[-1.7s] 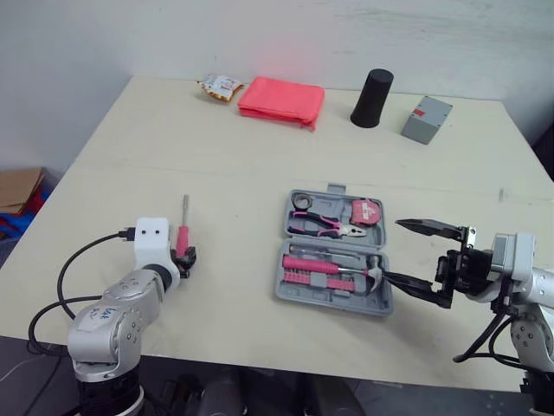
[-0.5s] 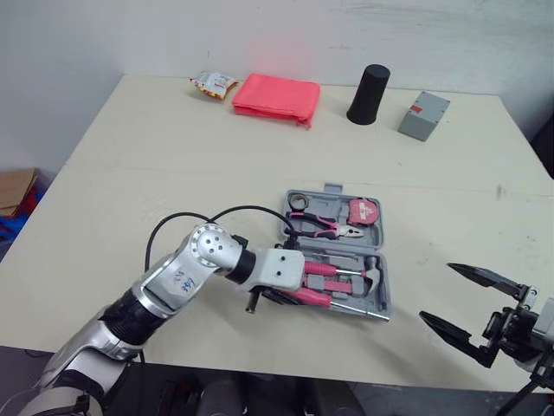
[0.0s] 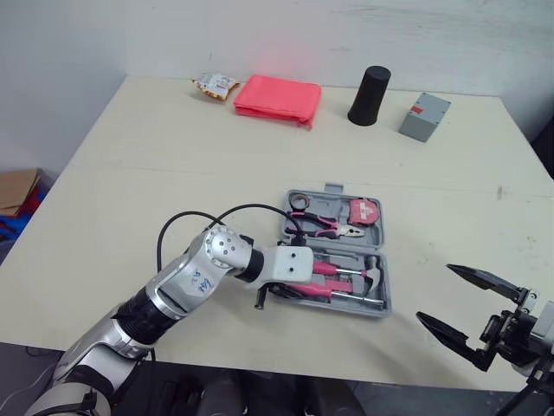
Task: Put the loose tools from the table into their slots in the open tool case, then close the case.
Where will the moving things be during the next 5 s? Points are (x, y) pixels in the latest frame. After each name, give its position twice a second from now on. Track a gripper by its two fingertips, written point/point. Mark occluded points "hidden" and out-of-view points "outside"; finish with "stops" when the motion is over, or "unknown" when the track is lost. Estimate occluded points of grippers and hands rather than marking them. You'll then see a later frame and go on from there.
pink-handled screwdriver: (331, 294) (332, 295) (333, 297) (334, 299) (334, 301) (334, 303) (334, 301) (327, 296) (309, 297) (306, 300) (306, 301)
grey plastic tool case: (334, 252) (334, 252) (334, 252) (335, 254) (337, 256) (338, 259) (338, 256) (331, 252) (312, 252) stops
left gripper: (306, 287)/(304, 296) (317, 289)/(315, 298) (328, 291)/(326, 300) (330, 288)/(328, 296) (329, 284)/(328, 291) (329, 281)/(328, 286) (283, 247)/(283, 251) (282, 236)/(282, 241) (270, 239)/(270, 242) (248, 238)/(251, 244) (253, 227)/(254, 234)
right gripper: (446, 265)/(416, 314) (444, 265)/(414, 313) (442, 265)/(412, 311) (442, 262)/(412, 304) (443, 259)/(412, 295) (444, 255)/(411, 285) (423, 269)/(415, 277) (387, 256)/(386, 260) (359, 249)/(359, 253) (371, 244)/(368, 251) (366, 232)/(363, 238)

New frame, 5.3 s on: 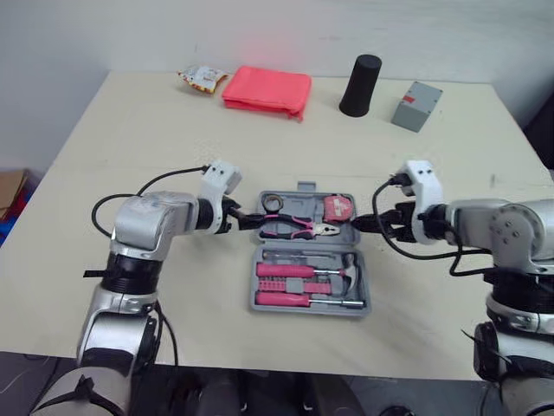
pink-handled screwdriver: (306, 301) (304, 299) (302, 297) (307, 285) (311, 276) (309, 279) hidden hidden hidden hidden hidden
grey plastic tool case: (310, 252) (307, 251) (305, 250) (310, 235) (316, 230) (317, 255) (317, 262) (316, 260) (315, 254) stops
left gripper: (266, 218)/(264, 223) (265, 219)/(264, 224) (264, 221)/(263, 226) (263, 207)/(265, 213) (261, 199)/(266, 209) (224, 215)/(234, 235) (216, 215)/(226, 232) (277, 218)/(277, 221) (273, 242)/(273, 245) (300, 248)/(300, 252) (339, 243)/(339, 248)
right gripper: (351, 221)/(351, 225) (347, 221)/(347, 226) (343, 221)/(343, 226) (354, 207)/(350, 212) (368, 204)/(356, 208) (406, 242)/(383, 254) (410, 279)/(396, 293) (359, 287)/(357, 290) (357, 254)/(355, 257) (362, 251)/(360, 254) (366, 264)/(364, 268)

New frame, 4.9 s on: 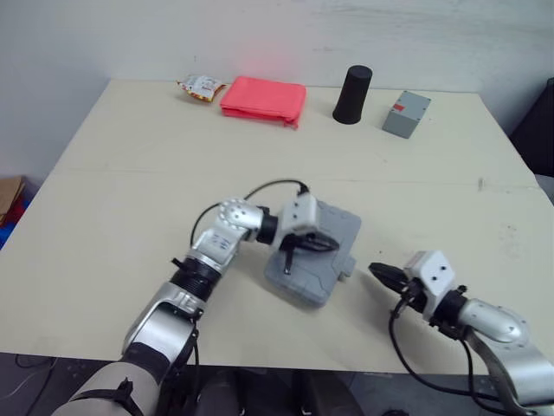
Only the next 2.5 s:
left gripper: (338, 244)/(338, 248) (343, 243)/(342, 247) (338, 244)/(338, 248) (333, 242)/(332, 246) (300, 229)/(303, 239) (207, 207)/(220, 244)
right gripper: (370, 264)/(369, 268) (347, 264)/(345, 268) (338, 268)/(337, 272) (342, 262)/(340, 266) (387, 260)/(381, 271) (451, 231)/(428, 276)

